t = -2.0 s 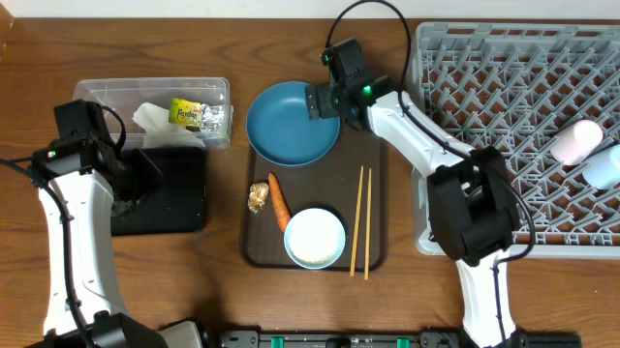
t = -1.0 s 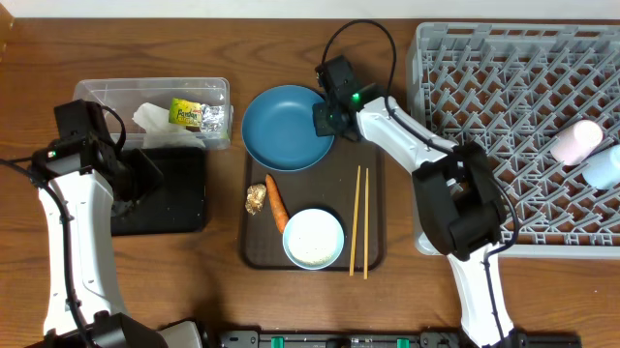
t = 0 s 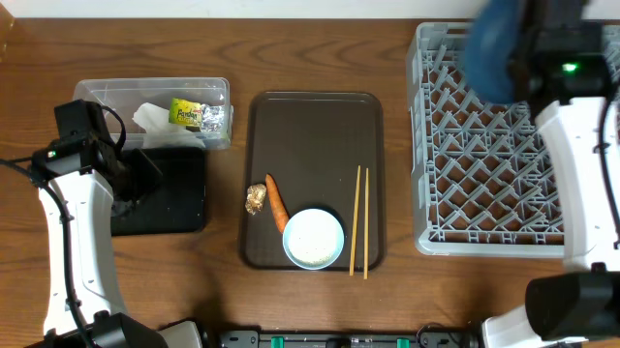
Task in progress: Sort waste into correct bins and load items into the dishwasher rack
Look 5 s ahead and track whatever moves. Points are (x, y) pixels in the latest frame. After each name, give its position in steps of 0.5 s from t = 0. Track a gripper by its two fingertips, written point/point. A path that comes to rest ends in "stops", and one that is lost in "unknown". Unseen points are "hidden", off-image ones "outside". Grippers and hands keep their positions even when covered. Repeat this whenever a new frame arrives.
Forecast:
dark blue plate: (504, 48) (586, 64) hidden (596, 60) (573, 58) hidden hidden (505, 85) stops
robot's left gripper: (140, 197)/(158, 182) (140, 197)/(158, 182) (140, 197)/(158, 182) (140, 197)/(158, 182) (140, 197)/(159, 182) (140, 197)/(159, 182) (140, 197)/(159, 182) (140, 197)/(159, 182) (140, 197)/(159, 182) (143, 197)/(161, 182) (229, 190)/(252, 185)
robot's right gripper: (590, 34)/(590, 34) outside outside outside (574, 62)/(607, 58) (522, 74)/(575, 63) (543, 42)/(609, 40) (542, 52)/(609, 52) (465, 67)/(520, 62) (356, 125)/(396, 108) (390, 119)/(436, 113)

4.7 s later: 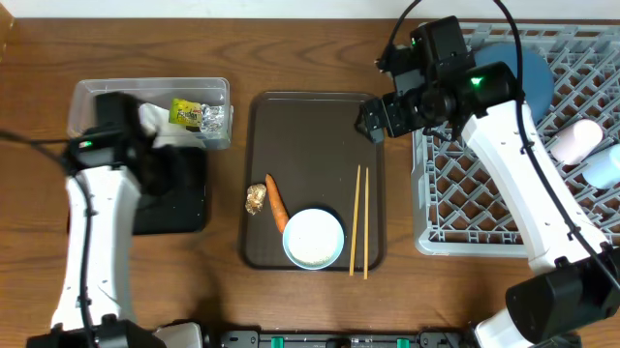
light blue bowl: (313, 239) (313, 239) (313, 239) (313, 239) (309, 230) (301, 217) (293, 214) stops
white rice: (313, 240) (313, 240) (313, 240) (313, 240) (309, 232) (301, 218) (293, 216) stops
carrot: (277, 203) (277, 203) hidden (277, 203) (275, 203) (272, 202) (267, 199) (265, 197) (261, 198) (258, 198) (256, 198)
brown mushroom: (256, 198) hidden (256, 198) (256, 198) (256, 198) (256, 198) (255, 196) (254, 194) (251, 192) (248, 189) (247, 189)
robot's left gripper: (169, 190)/(189, 177) (262, 199)/(285, 199) (322, 216)/(343, 216) (332, 218)/(346, 216) (331, 219)/(339, 218) (329, 213)/(330, 213) (320, 214)/(321, 214) (319, 212)/(320, 212) (301, 211)/(302, 211) (317, 215)/(318, 215) (324, 215)/(328, 215)
robot's right gripper: (360, 126)/(403, 111) (408, 117)/(455, 115) (411, 117)/(458, 117) (417, 120)/(466, 119) (429, 121)/(480, 122) (438, 121)/(489, 124) stops

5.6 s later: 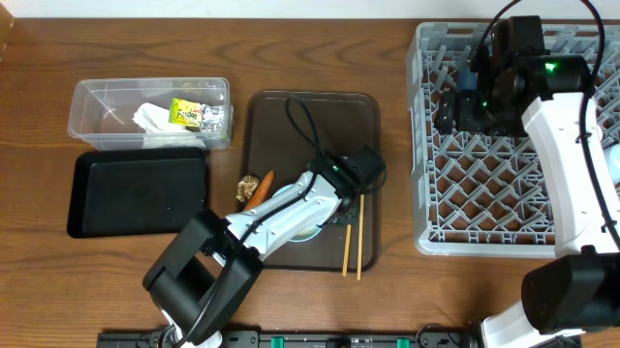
light blue bowl: (297, 213) (296, 212) (293, 210) (272, 199) (208, 172) (158, 165) (146, 160) (154, 163) (167, 168) (169, 165) (164, 160)
white rice: (297, 215) (296, 214) (293, 212) (272, 201) (208, 175) (157, 171) (140, 170) (146, 183) (158, 200) stops
robot's left gripper: (325, 211)/(334, 213) (322, 214)/(331, 215) (320, 216)/(321, 216) (310, 205)/(311, 205) (237, 163)/(238, 163) (178, 148)/(179, 147) (149, 137)/(150, 136) (163, 142)/(164, 142) (160, 153)/(160, 152) stops

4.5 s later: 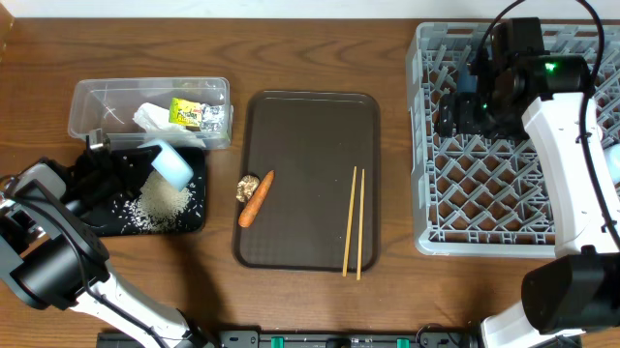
light blue bowl: (169, 165) (164, 160) (160, 154) (158, 151) (161, 150) (173, 149) (221, 157) (269, 165) (308, 172) stops
white rice: (161, 200) (162, 197) (162, 194) (163, 192) (163, 190) (164, 187) (164, 186) (164, 185) (164, 184) (164, 188) (164, 189)
clear plastic bin: (151, 113) (151, 110) (152, 106) (152, 104) stops
robot's left gripper: (159, 149)/(159, 149) (159, 149)/(158, 148) (152, 141)/(152, 141) (152, 140)/(152, 140) (154, 135)/(154, 134) (159, 130)/(159, 129) (212, 124)/(213, 124) (311, 159)/(312, 159) (324, 174)/(336, 177) (219, 148)/(246, 142) (170, 163)/(197, 150)
robot's right gripper: (438, 126)/(489, 129) (439, 126)/(490, 129) (439, 126)/(490, 129) (439, 126)/(491, 129) (440, 127)/(492, 130) (443, 130)/(495, 132) (443, 128)/(496, 131) (458, 125)/(511, 133) (450, 123)/(502, 129) (382, 108)/(429, 99) (319, 148)/(351, 135)

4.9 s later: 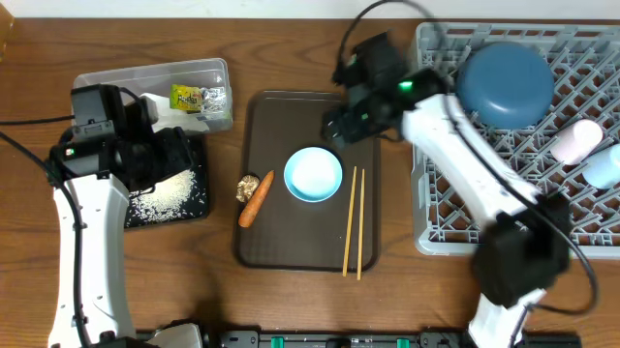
light blue bowl: (313, 174) (313, 174) (315, 168) (357, 117) (357, 112) (343, 116) (344, 114) (347, 116) (343, 122) (358, 112) (425, 65)
robot's right gripper: (324, 138)/(359, 124) (324, 169)/(339, 163) (340, 160)/(340, 160) (431, 79)/(431, 79) (466, 80)/(466, 80) (433, 82)/(433, 82) (359, 87)/(379, 81) (360, 100)/(379, 96) (364, 120)/(367, 119) (373, 111)/(373, 111) (497, 53)/(497, 53)

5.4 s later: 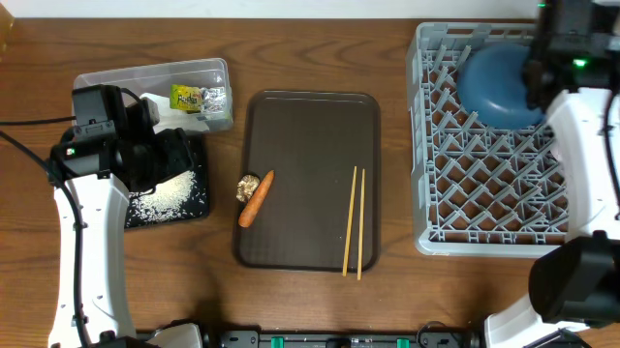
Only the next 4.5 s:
light blue bowl: hidden hidden hidden hidden (616, 106) (608, 101) (603, 101) (603, 100) (599, 99) (594, 100)
robot's left gripper: (170, 164)/(198, 151) (170, 164)/(198, 151) (170, 164)/(198, 151) (170, 164)/(198, 151) (170, 164)/(198, 151) (170, 164)/(198, 151) (170, 165)/(198, 152) (170, 166)/(198, 153) (170, 166)/(198, 152) (193, 165)/(222, 156)
robot's right gripper: outside outside outside outside outside (618, 72)/outside (582, 73)/outside (563, 76)/(610, 72) (491, 80)/(532, 78) (392, 119)/(433, 113)

